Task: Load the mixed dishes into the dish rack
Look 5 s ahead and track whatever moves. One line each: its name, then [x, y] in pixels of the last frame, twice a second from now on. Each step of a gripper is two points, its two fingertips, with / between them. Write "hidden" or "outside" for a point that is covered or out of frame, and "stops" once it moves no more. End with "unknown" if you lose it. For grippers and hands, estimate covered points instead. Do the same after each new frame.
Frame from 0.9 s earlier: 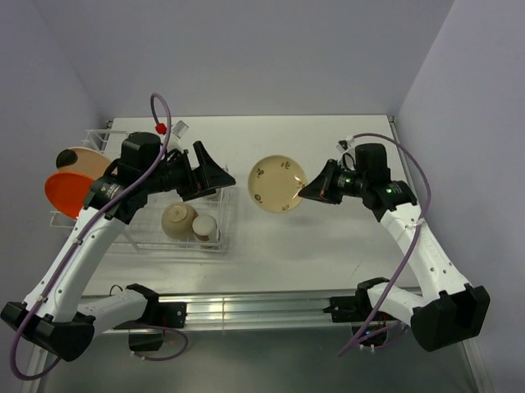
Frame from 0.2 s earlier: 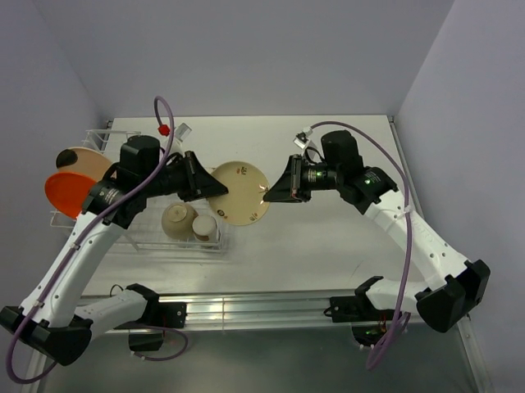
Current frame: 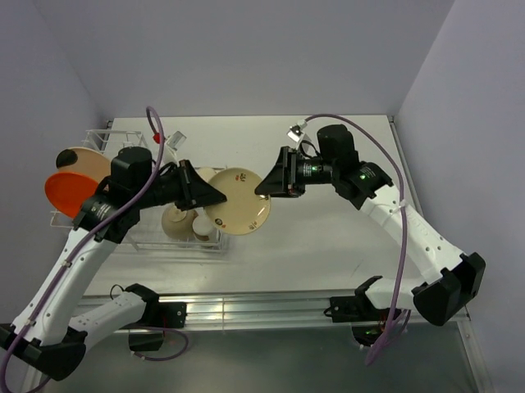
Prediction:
cream plate with floral marks: [237, 201] [212, 173] [186, 145] [153, 131] [120, 130] [103, 135] [97, 143] [97, 151] [96, 159] stops
robot's left gripper: [223, 197]/[224, 197] [207, 206]/[222, 199] [154, 227]/[161, 223] [142, 261]/[145, 252] [131, 274]/[132, 263] [129, 280]/[129, 269] stops
robot's right gripper: [255, 191]/[261, 194] [237, 195]/[237, 195] [209, 134]/[209, 134] [168, 125]/[168, 125] [139, 115]/[139, 115] [117, 129]/[117, 128] [113, 136]/[114, 135] [112, 147]/[112, 146] [108, 151]/[109, 150] [107, 156]/[110, 152] [103, 161]/[116, 146]

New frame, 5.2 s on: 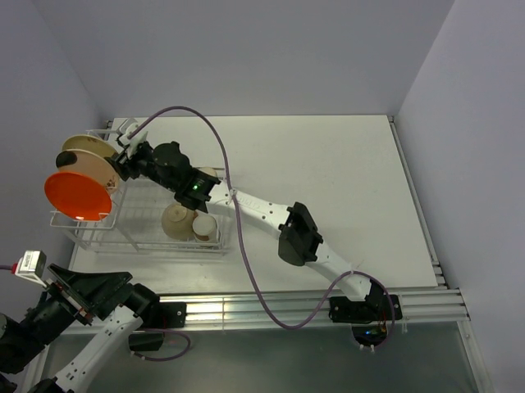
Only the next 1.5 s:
robot's left gripper: [132, 283]/[130, 271] [142, 280]/[145, 265] [179, 243]/[193, 230] [193, 230]/[207, 219]
robot's right gripper: [105, 159]/[118, 144] [116, 128]/[137, 109] [208, 137]/[238, 127] [270, 214]/[297, 207]

